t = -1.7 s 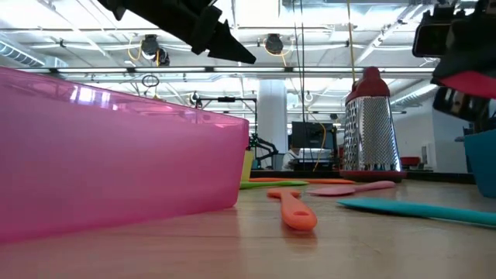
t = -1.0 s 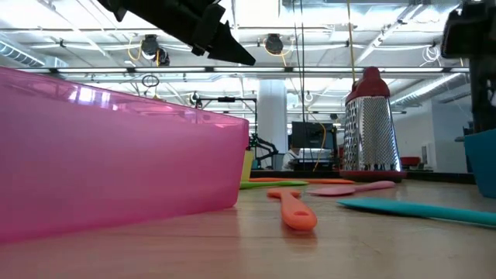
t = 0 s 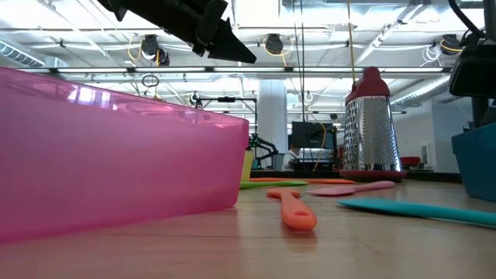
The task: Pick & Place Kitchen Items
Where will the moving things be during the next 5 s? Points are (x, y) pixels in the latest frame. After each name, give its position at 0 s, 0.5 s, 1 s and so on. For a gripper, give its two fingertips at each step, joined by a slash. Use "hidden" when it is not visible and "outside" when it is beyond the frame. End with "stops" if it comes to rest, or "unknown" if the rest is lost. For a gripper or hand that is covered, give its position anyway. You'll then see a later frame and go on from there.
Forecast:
pink spatula: (352, 188) (352, 188) (352, 188) (352, 188) (352, 188) (352, 188) (351, 188) (346, 188) (332, 186) (313, 171) (307, 131)
robot's right gripper: outside outside/(494, 83) (460, 34)/(442, 55) (376, 56)/(369, 63) (364, 98)/(358, 100) (359, 131)/(354, 132) (376, 160)/(367, 160) (379, 180)/(368, 180) (368, 194)/(357, 193) (351, 190)/(347, 189) (332, 129)/(331, 129)

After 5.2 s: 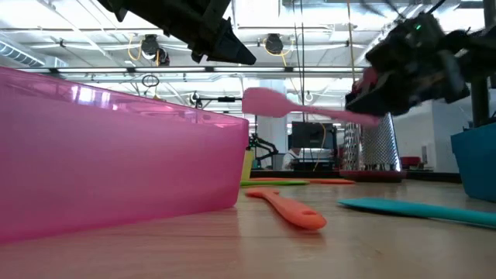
pink spatula: (308, 109) (308, 141) (307, 173) (307, 186) (308, 185) (313, 179) (345, 88) (413, 31) (481, 58) hidden (490, 82)
robot's right gripper: (343, 107)/(342, 107) (365, 89)/(365, 89) (339, 114)/(326, 116) (320, 148)/(303, 151) (320, 204)/(304, 200) (304, 191)/(301, 191) (335, 92)/(331, 94) (408, 9)/(401, 16) outside outside outside

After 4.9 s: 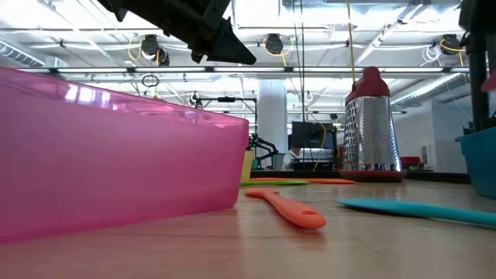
robot's left gripper: (254, 60)/(255, 59) (254, 61)/(255, 60) (253, 63)/(253, 63) (252, 63)/(253, 63) (252, 65)/(253, 64) (250, 69)/(251, 68) (250, 67)/(251, 66) (250, 68)/(251, 67) stops
robot's right gripper: outside outside outside outside outside (344, 25)/(343, 26) (316, 84)/(316, 81) (299, 126)/(301, 126) (290, 156)/(292, 155) (300, 181)/(302, 178) (307, 186)/(307, 185)

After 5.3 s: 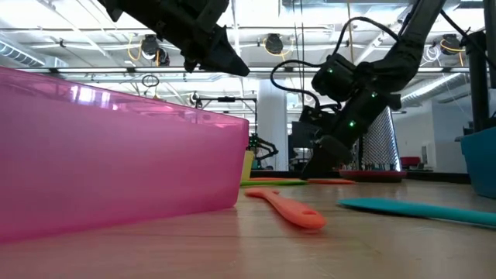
orange spatula: (301, 181) (301, 181) (301, 181) (301, 181) (298, 181) (294, 181) (294, 181) (293, 181) (297, 179) (305, 177) (314, 164)
robot's right gripper: (302, 181)/(302, 181) (298, 154)/(298, 154) (301, 161)/(301, 160) (305, 168)/(305, 166) (295, 181)/(297, 180) (282, 197)/(283, 194) (293, 209)/(293, 208) (306, 217)/(307, 213) (309, 217)/(310, 215) (296, 201)/(296, 200) (292, 168)/(292, 168)

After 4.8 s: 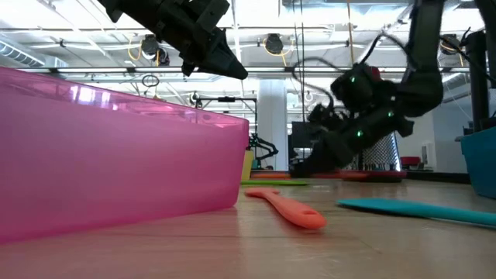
orange spatula: (309, 175) (322, 147) (381, 79) hidden hidden hidden hidden hidden hidden hidden hidden
robot's left gripper: (246, 75)/(247, 74) (246, 75)/(247, 74) (246, 75)/(247, 74) (246, 75)/(247, 74) (247, 74)/(248, 73) (255, 57)/(256, 56) (256, 56)/(257, 54) (256, 56)/(257, 54) (256, 56)/(257, 54) (256, 53)/(257, 52) (230, 43)/(230, 42)
robot's right gripper: (289, 177)/(289, 177) (303, 149)/(302, 149) (367, 66)/(361, 69) outside outside outside outside (390, 35)/(377, 41) (340, 27)/(332, 35) (272, 81)/(272, 84) (231, 127)/(232, 130)

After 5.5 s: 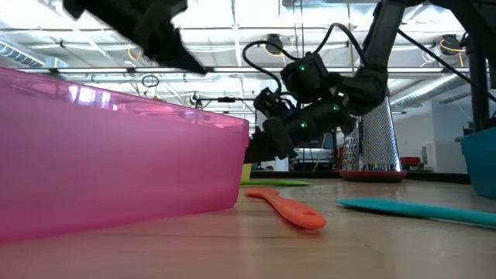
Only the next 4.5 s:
green spatula: (268, 183) (268, 183) (268, 183) (273, 178) (278, 167) (320, 126) (406, 70) (476, 42) hidden hidden
robot's left gripper: (209, 68)/(209, 68) (203, 89)/(203, 89) (203, 88)/(203, 88) (203, 89)/(203, 88) (204, 94)/(204, 93) (205, 104)/(205, 103) (205, 104)/(206, 103) stops
robot's right gripper: (226, 159)/(228, 160) (234, 172)/(234, 171) (245, 188)/(245, 187) (242, 181)/(242, 181) (241, 162)/(240, 162) (283, 134)/(282, 135) (400, 51)/(393, 55) outside outside outside

